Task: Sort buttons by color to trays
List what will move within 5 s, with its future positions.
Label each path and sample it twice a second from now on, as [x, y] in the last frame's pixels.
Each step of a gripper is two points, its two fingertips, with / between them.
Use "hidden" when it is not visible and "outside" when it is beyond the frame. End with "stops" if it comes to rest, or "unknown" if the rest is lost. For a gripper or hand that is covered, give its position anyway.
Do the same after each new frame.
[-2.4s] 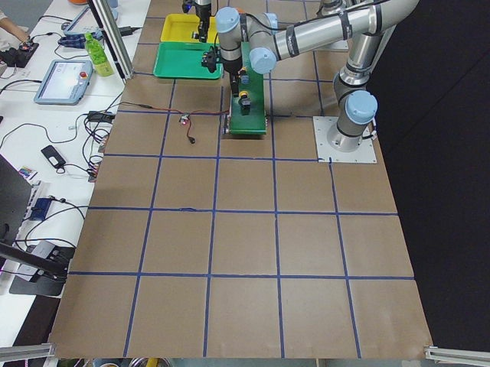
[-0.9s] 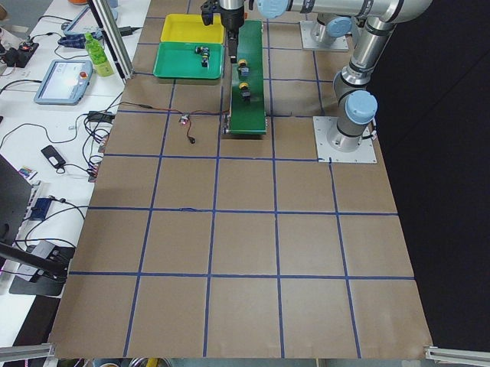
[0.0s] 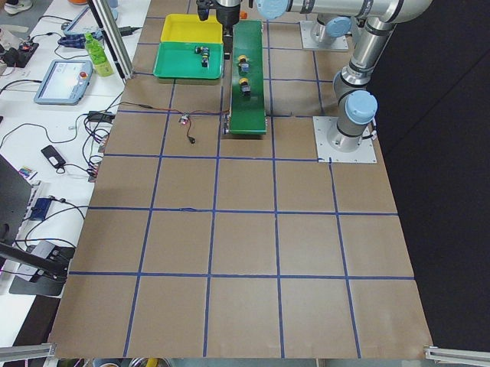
yellow push button with blue base: [243, 63] [243, 61] [243, 59] [243, 56] [243, 54] [243, 52] [243, 50] [243, 47] hidden hidden hidden
yellow push button with black base: [245, 86] [245, 84] [245, 82] [245, 79] [245, 76] [245, 74] [245, 71] [245, 69] [245, 66] [245, 64] [245, 62]
robot's right gripper: [238, 16]/[251, 9] [237, 15]/[250, 9] [237, 17]/[253, 13] [234, 31]/[250, 28] [232, 41]/[249, 38] [233, 47]/[249, 43] [235, 49]/[250, 46] [240, 50]/[247, 49] [235, 45]/[241, 43] [223, 29]/[230, 27] [210, 20]/[215, 18]

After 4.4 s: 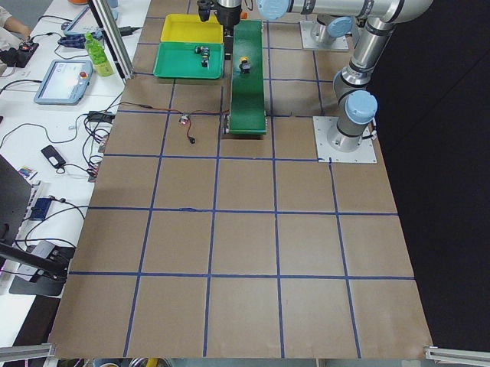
yellow push button with blue base: hidden hidden [208, 23] [201, 30] [197, 34] stops
yellow push button with black base: [245, 64] [245, 62] [245, 60] [245, 58] [245, 55] [245, 52] [245, 50] [245, 48] [245, 46] [244, 44] [239, 38]
robot's right gripper: [226, 33]/[233, 31] [212, 20]/[217, 18] [207, 24]/[212, 22] [207, 22]/[219, 17] [222, 11]/[236, 5] [240, 17]/[254, 12] [240, 30]/[255, 26] [238, 40]/[253, 37] [236, 43]/[251, 40] [237, 46]/[251, 42] [238, 44]/[245, 43]

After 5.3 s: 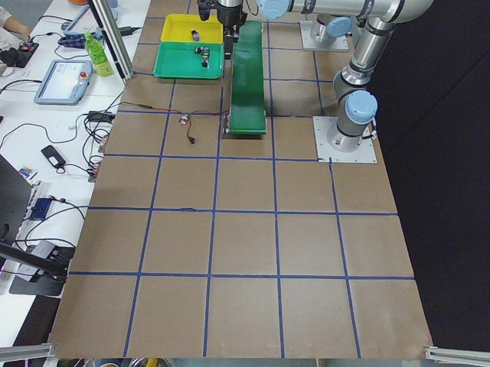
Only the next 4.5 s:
yellow push button with black base: [235, 34] [222, 29] [208, 24] [208, 30] stops
robot's right gripper: [231, 37]/[237, 36] [212, 23]/[218, 21] [206, 24]/[212, 22] [210, 14]/[221, 9] outside outside outside stops

